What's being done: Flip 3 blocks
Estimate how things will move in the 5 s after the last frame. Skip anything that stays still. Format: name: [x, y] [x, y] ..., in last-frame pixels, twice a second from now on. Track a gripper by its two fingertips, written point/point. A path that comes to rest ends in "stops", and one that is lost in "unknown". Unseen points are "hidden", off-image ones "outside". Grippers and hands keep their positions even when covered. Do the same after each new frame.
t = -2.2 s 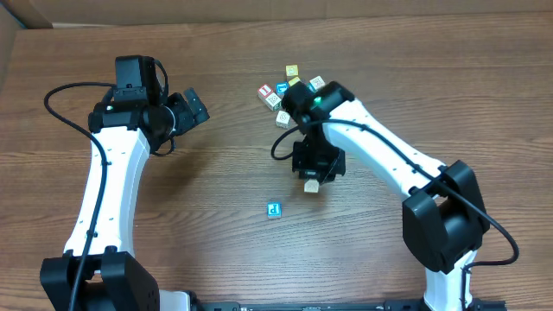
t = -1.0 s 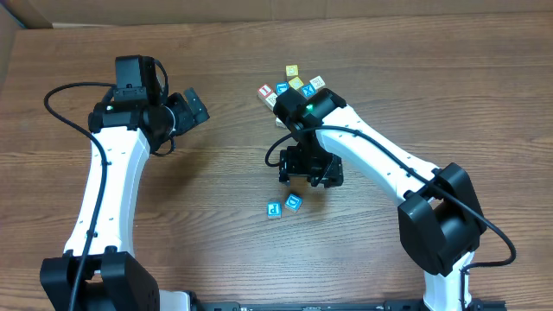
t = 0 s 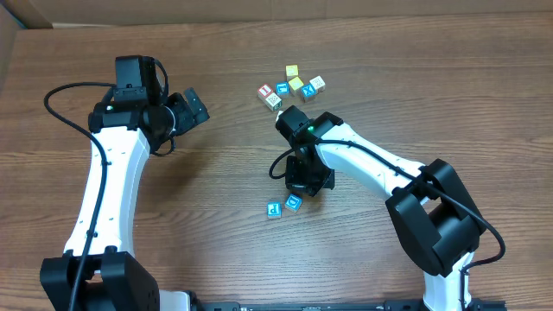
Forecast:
robot's right gripper: [303, 191]/[303, 191] [295, 199]/[295, 199] [293, 201]/[293, 201] [292, 201]/[293, 201] [290, 203]/[290, 203] [260, 193]/[260, 193] [254, 210]/[254, 210] [265, 211]/[265, 211] [270, 214]/[270, 214] [287, 184]/[288, 184] [312, 200]/[313, 200]

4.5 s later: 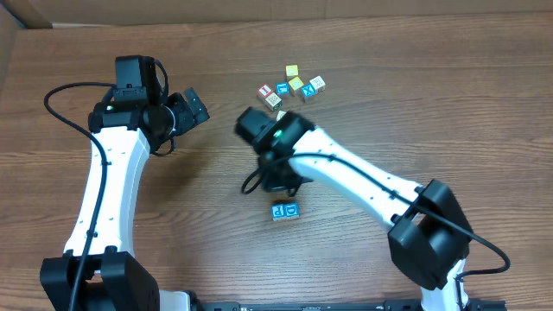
robot's right gripper: [287, 184]/[288, 184] [312, 200]/[313, 200] [301, 212]/[302, 212] [302, 212]/[304, 212] [308, 164]/[345, 172] [321, 149]/[358, 159] [319, 144]/[355, 154] [319, 144]/[355, 154] [306, 107]/[340, 117] [301, 103]/[332, 113] [277, 116]/[302, 118]

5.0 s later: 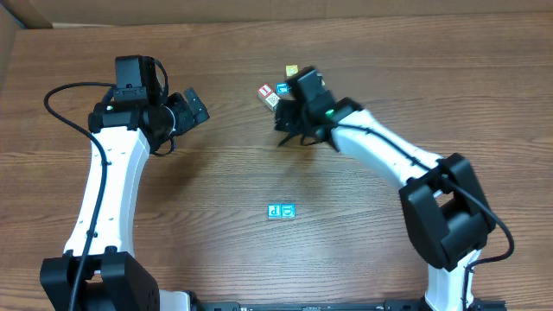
robot's right gripper: [277, 116]/[302, 118] [272, 117]/[295, 119] [275, 121]/[294, 122] [286, 123]/[295, 124] [322, 136]/[333, 136] [328, 196]/[338, 196] [323, 206]/[332, 207] [320, 209]/[329, 209] [321, 211]/[331, 212] [321, 216]/[331, 217] [320, 211]/[330, 211]

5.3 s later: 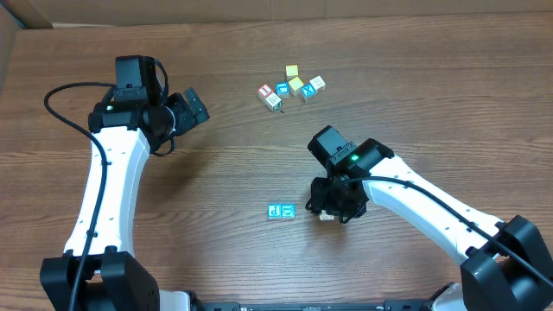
white block with red letter face: [327, 213] [348, 211] [360, 211] [356, 210] [343, 206] [323, 204] [320, 203] [320, 204] [320, 205] [318, 206] [314, 209]
robot's right gripper: [315, 211]/[337, 212] [323, 210]/[350, 210] [374, 196]/[374, 196] [369, 211]/[369, 211] [354, 206]/[354, 206] [331, 213]/[333, 213] [329, 214]/[332, 215] [338, 202]/[338, 202] [336, 192]/[336, 192] [331, 197]/[331, 197] [320, 205]/[321, 205]

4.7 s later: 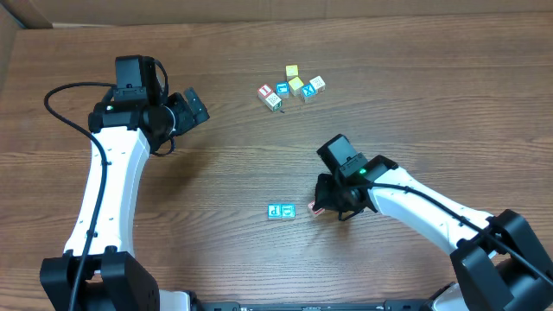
white block with red letter face: [316, 207] [312, 210] [309, 211] [308, 211] [306, 211] stops
robot's right gripper: [324, 202]/[324, 202] [319, 204]/[319, 204] [319, 209]/[319, 209] [321, 214]/[322, 214] [317, 215]/[317, 215] [314, 216]/[314, 216] [317, 212]/[318, 212] [318, 207]/[318, 207] [315, 208]/[315, 208] stops

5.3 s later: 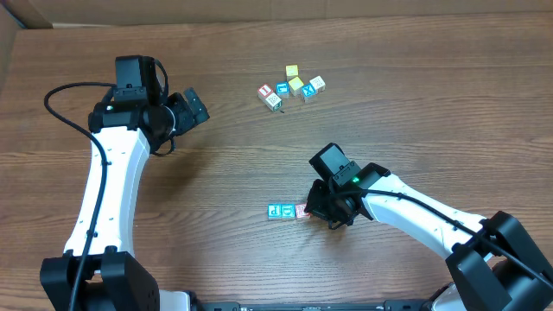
robot's left gripper: [166, 133]/[202, 111] [166, 133]/[202, 111] [166, 133]/[202, 111] [166, 133]/[202, 111] [166, 133]/[202, 111] [166, 133]/[202, 111] [166, 133]/[202, 111] [166, 133]/[202, 111] [166, 127]/[201, 104] [207, 157]/[207, 157] [241, 199]/[241, 199]
robot's right gripper: [316, 212]/[316, 212] [309, 215]/[309, 215] [307, 214]/[311, 215] [322, 166]/[349, 173] [342, 152]/[380, 166] [342, 152]/[380, 166] [342, 152]/[380, 166] [342, 152]/[380, 166] [341, 149]/[379, 163] [360, 158]/[361, 158] [339, 198]/[339, 198]

